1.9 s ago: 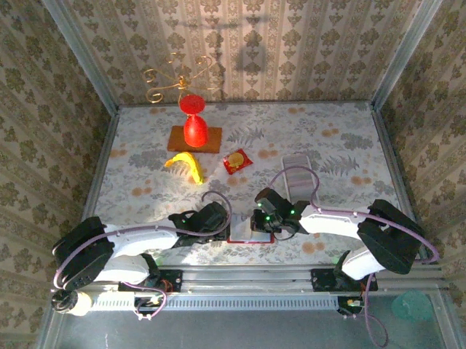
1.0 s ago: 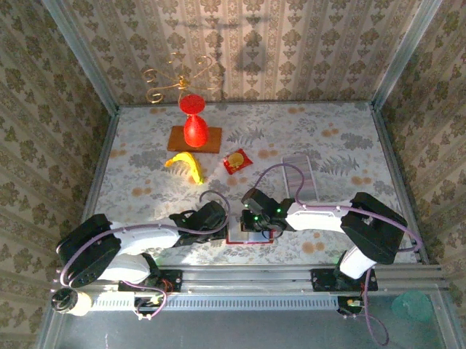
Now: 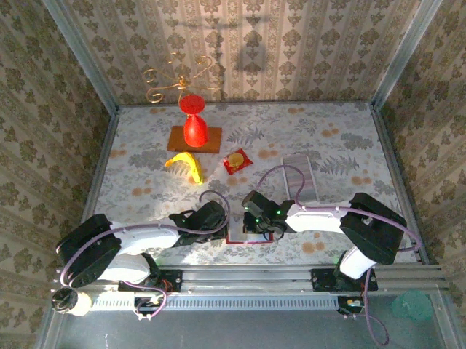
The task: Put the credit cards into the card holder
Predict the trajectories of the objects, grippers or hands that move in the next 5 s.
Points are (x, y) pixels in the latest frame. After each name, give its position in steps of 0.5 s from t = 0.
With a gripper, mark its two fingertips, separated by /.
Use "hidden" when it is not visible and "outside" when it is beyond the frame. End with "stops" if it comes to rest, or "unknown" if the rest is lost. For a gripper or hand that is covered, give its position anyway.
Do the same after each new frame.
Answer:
robot's left gripper: (224, 228)/(225, 228) (224, 228)/(225, 228) (224, 228)/(225, 228) (224, 228)/(225, 228) (223, 228)/(225, 228) (220, 230)/(221, 229) (211, 229)/(213, 228) (208, 226)/(212, 226) (209, 223)/(218, 223) stops
robot's right gripper: (247, 227)/(247, 227) (247, 224)/(252, 224) (258, 233)/(267, 233) (251, 232)/(262, 233) (244, 230)/(254, 231) (235, 229)/(245, 230) (222, 225)/(231, 226) (237, 206)/(247, 197) (297, 213)/(298, 187) (302, 213)/(296, 188) (303, 207)/(296, 187)

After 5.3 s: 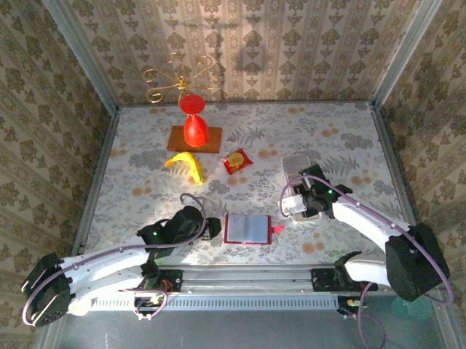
white patterned credit card: hidden hidden hidden hidden (274, 204) (263, 219) (258, 222) (254, 225) (250, 227) stops
robot's left gripper: (210, 222)/(219, 222) (212, 223)/(220, 222) (212, 223)/(220, 223) (211, 224)/(222, 224) (222, 221)/(232, 222) (220, 225)/(232, 226) (221, 225)/(235, 226) (221, 228)/(235, 230) (222, 228)/(233, 229) stops
robot's right gripper: (303, 206)/(298, 192) (303, 204)/(301, 197) (303, 200)/(302, 199) (297, 209)/(297, 209) (276, 201)/(276, 201) (267, 215)/(267, 215) (260, 222)/(260, 222) (256, 222)/(256, 222) (253, 223)/(253, 223) stops

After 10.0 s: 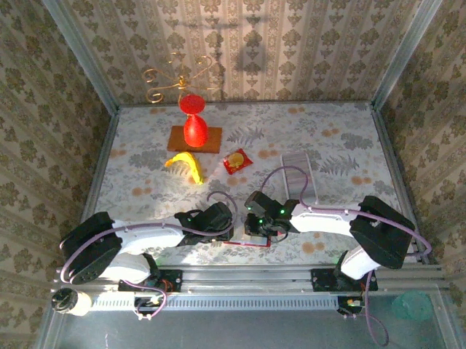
white patterned credit card: (246, 230) (242, 230) (240, 230) (237, 230) (234, 230) hidden hidden hidden hidden hidden hidden
robot's right gripper: (249, 231)/(252, 231) (247, 232)/(250, 232) (245, 232)/(248, 232) (242, 232)/(244, 232) (241, 230)/(245, 230) (250, 229)/(259, 230) (252, 232)/(262, 232) (249, 232)/(260, 233) (243, 230)/(254, 231) (235, 227)/(245, 229) (231, 226)/(240, 228)

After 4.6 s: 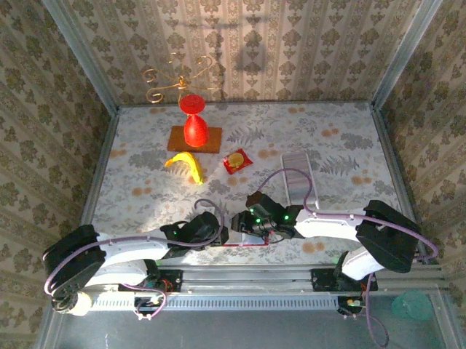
robot's right gripper: (234, 226)/(243, 229) (229, 226)/(238, 229) (226, 227)/(239, 231) (250, 197)/(261, 186) (295, 204)/(297, 182) (301, 202)/(297, 178) (301, 205)/(295, 181) (301, 204)/(297, 189) (301, 202)/(299, 193) (301, 199)/(300, 195) (301, 204)/(301, 204)

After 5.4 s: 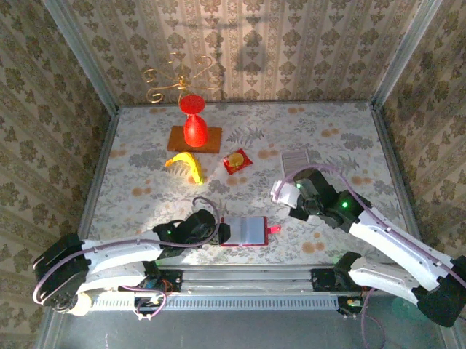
white patterned credit card: hidden (265, 212) (252, 221) (249, 225) (248, 225) (251, 225) (250, 223) (249, 224) (249, 225) (248, 227) (248, 228)
robot's right gripper: (288, 198)/(288, 198) (266, 210)/(266, 210) (253, 217)/(253, 217) (251, 222)/(251, 222) (250, 221)/(250, 221) (254, 221)/(254, 221) (253, 219)/(253, 219) (252, 220)/(252, 220) (252, 221)/(252, 221) (250, 224)/(250, 224) (250, 226)/(250, 226)

